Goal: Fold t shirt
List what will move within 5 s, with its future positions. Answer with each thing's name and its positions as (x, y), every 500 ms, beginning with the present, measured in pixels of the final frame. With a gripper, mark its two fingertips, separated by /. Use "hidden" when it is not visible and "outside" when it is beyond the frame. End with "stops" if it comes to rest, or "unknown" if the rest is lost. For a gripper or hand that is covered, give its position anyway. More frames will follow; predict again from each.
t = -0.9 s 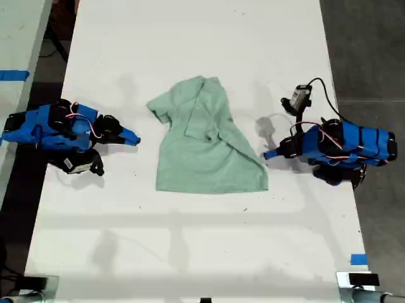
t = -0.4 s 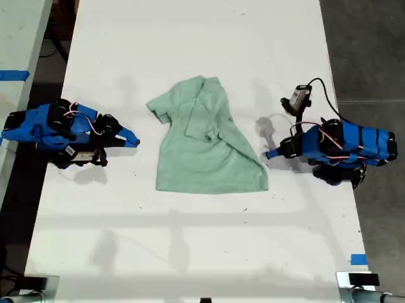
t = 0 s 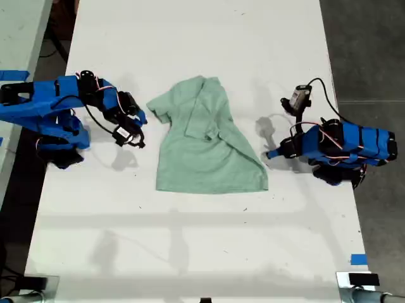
light green t-shirt: (205, 143) (205, 143) (204, 143) (197, 146) (197, 146) (197, 146) (195, 145) (195, 145) (195, 146) (193, 148) (192, 149)
robot's left gripper: (144, 124)/(145, 123) (146, 105)/(158, 100) (147, 114)/(150, 113) (136, 109)/(136, 109) (147, 110)/(157, 107) (138, 116)/(149, 113) (137, 111)/(138, 111) (185, 102)/(185, 102) (187, 124)/(200, 124) (143, 98)/(155, 91) (138, 150)/(144, 148)

